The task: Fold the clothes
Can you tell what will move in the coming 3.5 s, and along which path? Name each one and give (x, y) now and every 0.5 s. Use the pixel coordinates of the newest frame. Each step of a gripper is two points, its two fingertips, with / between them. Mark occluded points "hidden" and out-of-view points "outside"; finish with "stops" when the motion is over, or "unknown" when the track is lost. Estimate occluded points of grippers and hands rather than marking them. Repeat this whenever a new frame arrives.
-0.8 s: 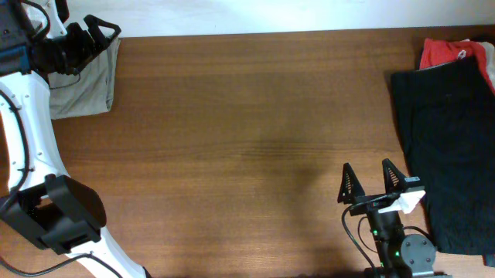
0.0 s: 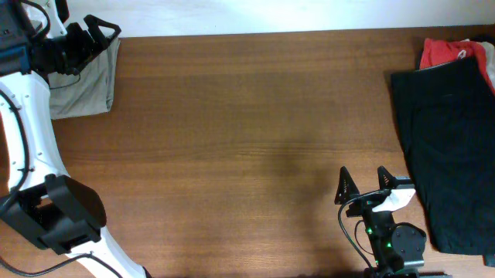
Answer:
robot's left gripper: (98, 50)/(120, 30) (98, 50)/(120, 30) (98, 50)/(120, 30) (168, 104)/(202, 96) (143, 167)/(182, 163) (136, 174)/(176, 176) (122, 177)/(164, 175) (122, 177)/(163, 175)

